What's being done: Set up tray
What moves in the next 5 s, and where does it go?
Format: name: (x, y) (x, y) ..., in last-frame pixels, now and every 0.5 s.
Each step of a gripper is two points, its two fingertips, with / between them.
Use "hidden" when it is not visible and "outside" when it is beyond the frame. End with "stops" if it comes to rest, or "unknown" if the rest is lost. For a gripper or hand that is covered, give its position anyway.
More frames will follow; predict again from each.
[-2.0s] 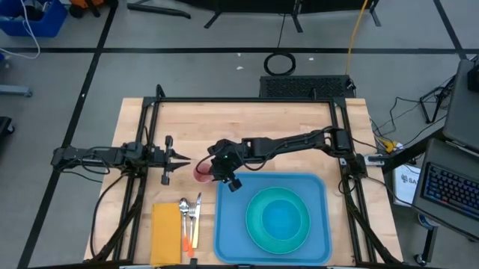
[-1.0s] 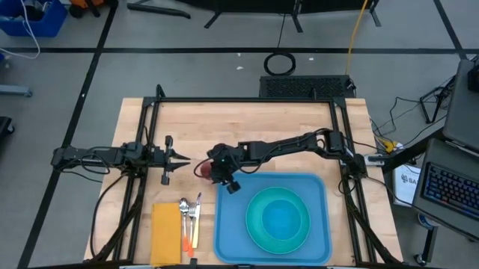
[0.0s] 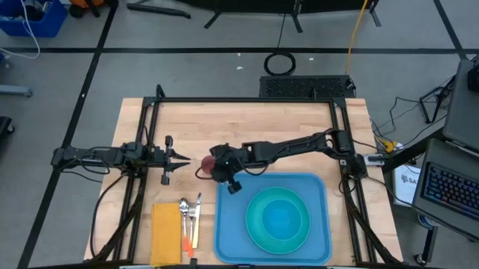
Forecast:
pink cup: (210, 165) (234, 158) (262, 159) (288, 169) (300, 178) (305, 185) (308, 190) stops
robot's right gripper: (210, 175)/(210, 175) (229, 168)/(229, 168) (260, 166)/(260, 166) (283, 179)/(283, 179) (297, 189)/(297, 189) (302, 196)/(302, 196) (300, 199)/(300, 199) (296, 202)/(296, 202) (301, 200)/(301, 200) stops

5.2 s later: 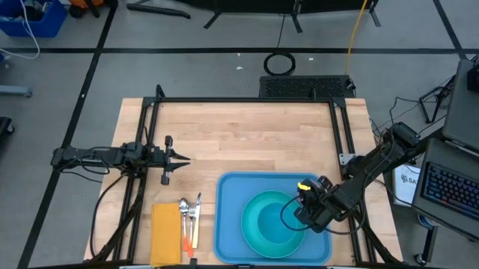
robot's right gripper: (300, 200)/(301, 199) (299, 201)/(302, 198) (299, 201)/(302, 197) (298, 203)/(301, 198) (298, 198)/(301, 194) (293, 193)/(295, 189) (268, 192)/(269, 186) (252, 202)/(251, 196) (247, 213)/(245, 207) (234, 212)/(232, 206) (233, 213)/(230, 208)

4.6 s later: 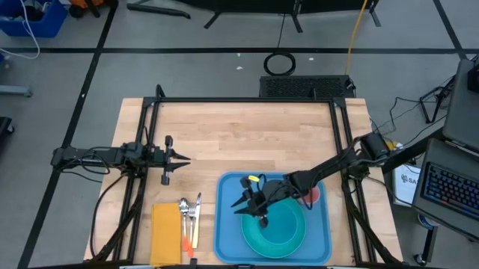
robot's left gripper: (191, 160)/(190, 163) (191, 160)/(190, 163) (191, 160)/(190, 163) (191, 160)/(190, 163) (190, 159)/(190, 162) (189, 154)/(188, 157) (189, 158)/(189, 160) (194, 163)/(195, 166) (197, 179)/(198, 182) stops
robot's right gripper: (233, 212)/(231, 207) (232, 215)/(230, 209) (233, 222)/(231, 218) (232, 227)/(230, 221) (232, 227)/(231, 222) (232, 228)/(231, 222) (232, 227)/(231, 222) (232, 223)/(230, 217) (239, 213)/(239, 208) (253, 211)/(252, 207) (308, 195)/(307, 193)

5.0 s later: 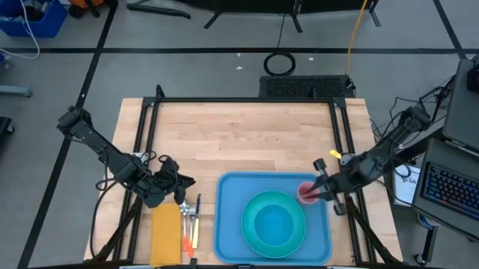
robot's left gripper: (195, 180)/(196, 182) (197, 188)/(199, 190) (196, 192)/(198, 194) (188, 207)/(190, 209) (175, 220)/(178, 221) (167, 212)/(169, 214) (167, 200)/(169, 203) (163, 198)/(169, 207) (167, 196)/(172, 205) (169, 199)/(174, 209) (173, 203)/(174, 206)
robot's right gripper: (308, 195)/(307, 193) (324, 187)/(323, 185) (317, 166)/(316, 164) stops

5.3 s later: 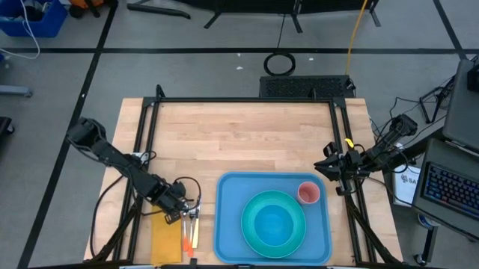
yellow napkin: (166, 234) (165, 236) (164, 238) (174, 234) (184, 231) (197, 225) (207, 216) (213, 207) (217, 200) (220, 195) (222, 194)
robot's left gripper: (172, 205)/(172, 206) (167, 208)/(168, 208) (167, 210)/(167, 210) (176, 208)/(177, 209) (189, 206)/(189, 206) (204, 202)/(204, 202) (214, 193)/(214, 194) (217, 180)/(218, 181) (219, 174)/(219, 174) (223, 172)/(225, 175) (224, 191)/(225, 193)

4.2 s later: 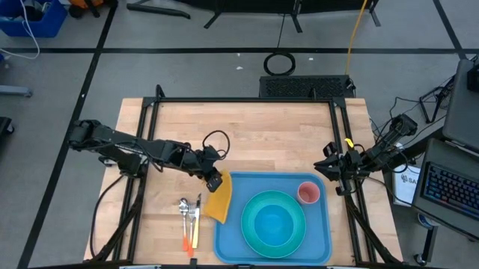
yellow napkin: (219, 197) (221, 195) (223, 193) (225, 191) (225, 191) (225, 191) (225, 195) (225, 197) (225, 197) (225, 197) (228, 201)
robot's left gripper: (221, 174)/(222, 174) (223, 174)/(225, 176) (225, 201)/(225, 202) (228, 208)/(230, 216) (225, 209)/(226, 221) (223, 206)/(225, 218) (224, 213)/(225, 215) (231, 217)/(231, 218) (229, 217)/(229, 217) (227, 210)/(227, 210) (229, 217)/(229, 217)

